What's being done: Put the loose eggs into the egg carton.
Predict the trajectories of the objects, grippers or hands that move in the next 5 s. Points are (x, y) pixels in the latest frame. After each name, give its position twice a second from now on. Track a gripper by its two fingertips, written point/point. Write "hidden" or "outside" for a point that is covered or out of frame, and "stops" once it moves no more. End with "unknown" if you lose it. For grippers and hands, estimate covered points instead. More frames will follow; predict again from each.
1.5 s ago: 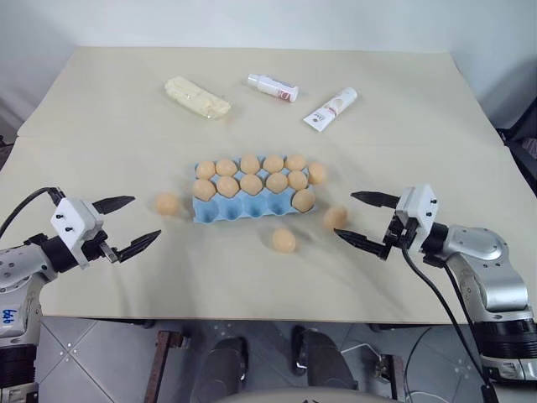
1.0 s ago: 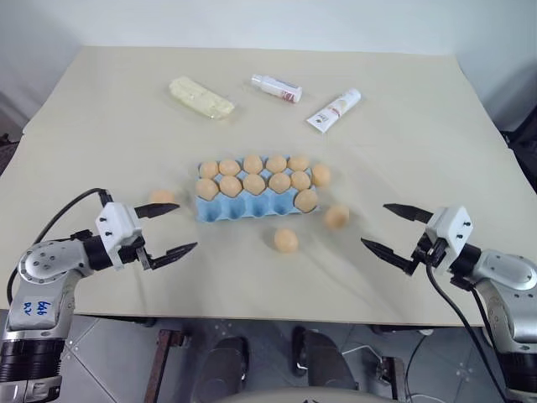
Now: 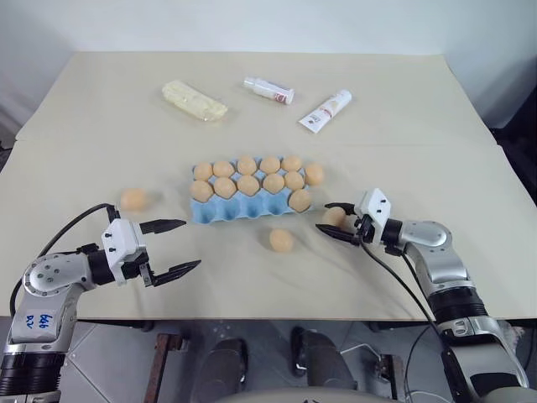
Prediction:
brown egg: (334, 217) (309, 212) (284, 206) (274, 203) (271, 203) (268, 204) (263, 203) (258, 201) stops
brown egg: (314, 174) (313, 173) (312, 172) (311, 171) (308, 171) (305, 172) (300, 171) (291, 170) (297, 174) (303, 174) (308, 175)
brown egg: (281, 240) (280, 240) (279, 240) (279, 239) (276, 239) (274, 240) (270, 239) stops
brown egg: (133, 200) (139, 202) (145, 203) (148, 204) (143, 205) (133, 208) (132, 210) (127, 212) stops
left gripper: (186, 222)/(201, 260) (180, 222)/(198, 258) (174, 221)/(194, 255) (182, 216)/(202, 250) (189, 214)/(208, 248) (182, 216)/(202, 249) (180, 216)/(203, 249) (181, 217)/(203, 249) (179, 218)/(201, 250) (176, 219)/(199, 250) (173, 220)/(196, 251)
right gripper: (325, 206)/(315, 225) (320, 193)/(306, 219) (315, 181)/(297, 213) (334, 179)/(315, 212) (341, 161)/(320, 189) (326, 165)/(311, 193) (307, 160)/(296, 189) (299, 174)/(296, 181) (300, 174)/(296, 184) (299, 170)/(295, 183) (299, 165)/(294, 182)

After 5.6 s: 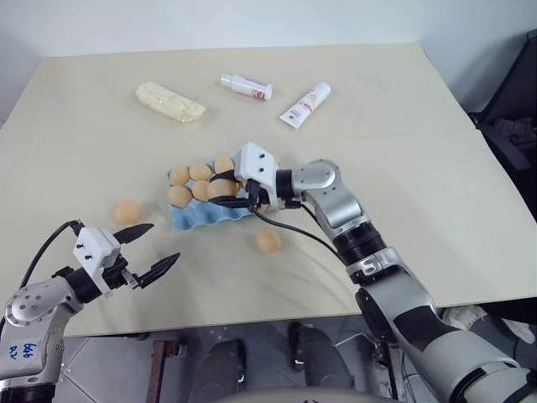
brown egg: (222, 191) (231, 205) (237, 205) (238, 204) (233, 208) (229, 209) (238, 205) stops
brown egg: (268, 240) (267, 240) (270, 239) (272, 239) (253, 229) (217, 210) stops
brown egg: (128, 212) (127, 212) (133, 210) (133, 209) (132, 210) (130, 211) (131, 209) (134, 208) (136, 208) (134, 207) (139, 200)
left gripper: (154, 225)/(180, 253) (157, 224)/(182, 253) (170, 220)/(193, 251) (169, 224)/(190, 254) (153, 235)/(180, 263) (134, 241)/(166, 264) (123, 238)/(159, 259) (83, 245)/(124, 257) (86, 228)/(127, 234) (121, 196)/(155, 202) (129, 193)/(154, 198)
right gripper: (209, 179)/(207, 200) (247, 188)/(241, 230) (350, 217)/(336, 254) (292, 218)/(284, 255) (245, 215)/(238, 246) (206, 194)/(201, 224) (233, 189)/(228, 229) (290, 203)/(282, 244) (309, 206)/(298, 246) (304, 197)/(292, 238) (304, 193)/(290, 234)

